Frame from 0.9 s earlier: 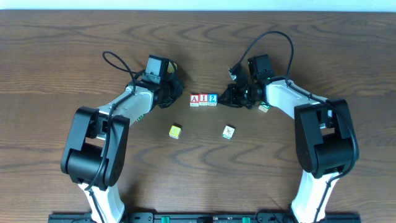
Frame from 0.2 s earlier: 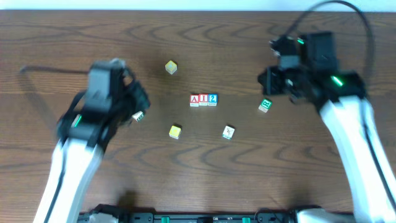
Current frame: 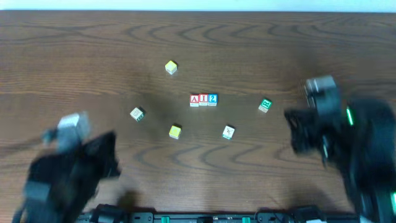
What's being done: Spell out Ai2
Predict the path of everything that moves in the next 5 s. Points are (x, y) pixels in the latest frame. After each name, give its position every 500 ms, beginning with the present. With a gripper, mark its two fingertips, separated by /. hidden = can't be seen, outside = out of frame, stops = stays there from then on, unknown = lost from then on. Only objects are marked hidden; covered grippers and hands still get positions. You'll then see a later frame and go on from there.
robot's left gripper: (112, 132)/(113, 132) (87, 167)/(120, 164) (77, 170)/(112, 164) (82, 137)/(113, 128) (88, 142)/(117, 133) (87, 139)/(117, 131) stops
robot's right gripper: (285, 113)/(288, 112) (281, 189)/(317, 179) (281, 198)/(316, 189) (280, 198)/(316, 189) (280, 198)/(316, 189) (280, 198)/(316, 189) (280, 198)/(316, 189) (280, 198)/(316, 189) (287, 150)/(328, 137) (274, 159)/(306, 143) (275, 161)/(307, 155)

